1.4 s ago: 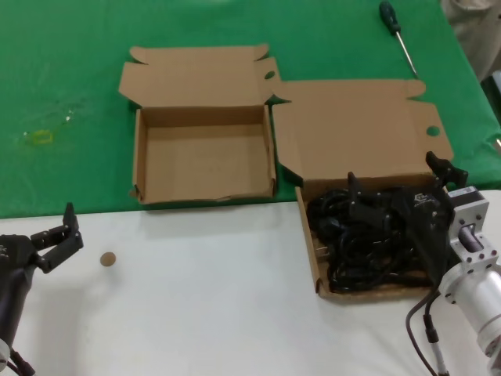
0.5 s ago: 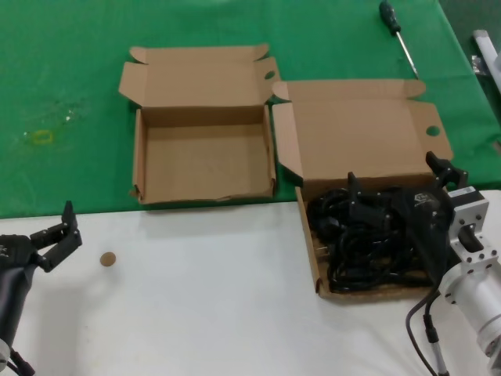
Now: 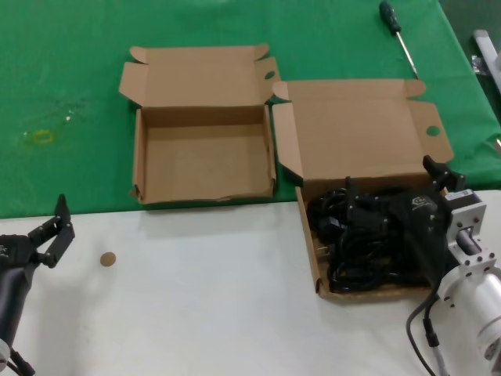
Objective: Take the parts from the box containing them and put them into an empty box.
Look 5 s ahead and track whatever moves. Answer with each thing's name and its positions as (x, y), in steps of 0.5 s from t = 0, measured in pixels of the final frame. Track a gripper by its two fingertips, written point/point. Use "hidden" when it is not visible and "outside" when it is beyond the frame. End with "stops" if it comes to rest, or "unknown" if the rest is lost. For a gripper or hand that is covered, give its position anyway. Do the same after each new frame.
bundled black power cord: (380, 244) (380, 244) (380, 244) (380, 244) (380, 244) (380, 244) (379, 241) (376, 229) (373, 218) (359, 200) (297, 157)
robot's left gripper: outside/(64, 200) (10, 198)/(48, 195) (21, 195)/(38, 194) (27, 195)/(33, 194) stops
robot's right gripper: (352, 182)/(426, 162) (357, 172)/(428, 133) (372, 182)/(412, 107) (414, 243)/(394, 162) (427, 256)/(393, 185) (417, 254)/(387, 190) (408, 246)/(385, 197) (400, 236)/(388, 211) (395, 220)/(391, 210) (394, 199)/(391, 191) (342, 154)/(341, 145)

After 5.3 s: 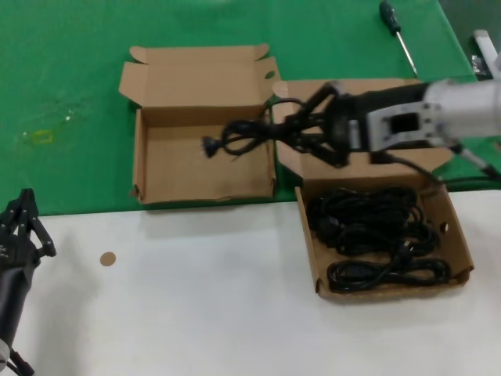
bundled black power cord: (261, 131) (208, 134) (193, 137) (204, 139) (210, 150) stops
robot's left gripper: (27, 195)/(33, 194) (27, 195)/(33, 194) (27, 195)/(33, 194) (27, 195)/(33, 194) (27, 195)/(33, 194) (27, 195)/(33, 194) (27, 195)/(33, 194) (23, 195)/(37, 194) (12, 198)/(47, 195) outside/(61, 199) outside/(70, 203)
robot's right gripper: (282, 138)/(281, 129) (214, 142)/(212, 133) (209, 140)/(207, 133) (221, 143)/(219, 135) (216, 140)/(213, 124) (232, 136)/(226, 93) (260, 137)/(258, 71) (258, 147)/(266, 68) (256, 152)/(285, 77) (269, 156)/(317, 91) (296, 161)/(359, 114)

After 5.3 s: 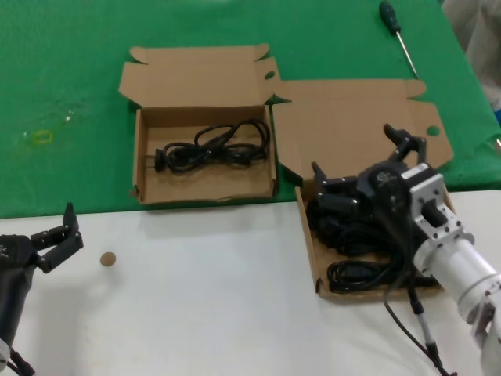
robot's right gripper: (318, 167)/(388, 131) (353, 177)/(428, 157) stops

